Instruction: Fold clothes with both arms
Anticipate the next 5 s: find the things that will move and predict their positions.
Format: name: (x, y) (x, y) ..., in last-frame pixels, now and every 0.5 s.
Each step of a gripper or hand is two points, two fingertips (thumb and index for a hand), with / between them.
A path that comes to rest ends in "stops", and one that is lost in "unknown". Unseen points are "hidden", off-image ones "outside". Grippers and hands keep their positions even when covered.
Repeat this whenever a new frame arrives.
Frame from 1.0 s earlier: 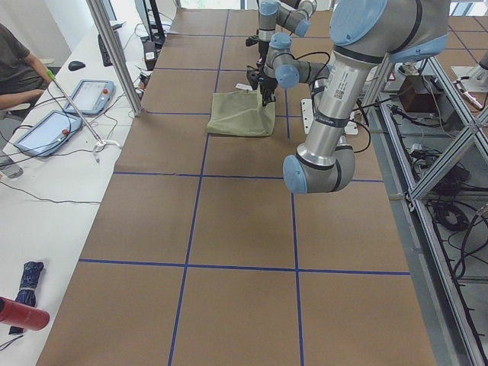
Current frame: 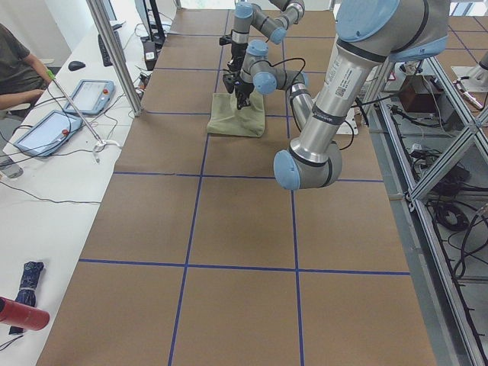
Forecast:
robot's left gripper: (238, 109)/(238, 109) (219, 114)/(219, 113) (194, 126)/(191, 117) (196, 132)/(194, 117) (191, 153)/(195, 137) (172, 198)/(186, 182) (175, 234)/(193, 217) (183, 249)/(201, 229) (189, 265)/(205, 244) (201, 276)/(216, 253) (208, 273)/(220, 249)
robot's right gripper: (235, 80)/(236, 80) (225, 89)/(225, 89) (207, 87)/(216, 82) (201, 77)/(211, 71) (201, 53)/(206, 45) (212, 28)/(214, 21) (227, 6)/(226, 0) outside (242, 1)/outside (245, 2)/outside (244, 4)/outside

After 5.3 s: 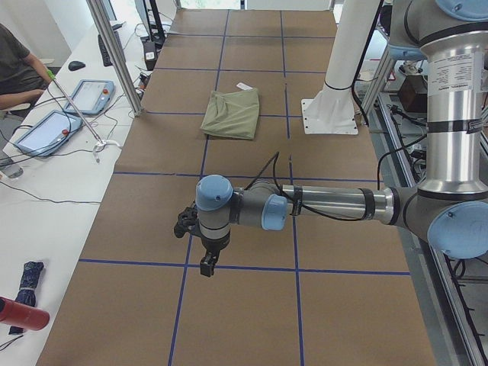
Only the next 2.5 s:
human hand on the left: (41, 91)/(45, 92) (37, 78)/(41, 80) (32, 64)/(37, 68) (29, 53)/(34, 59) outside outside

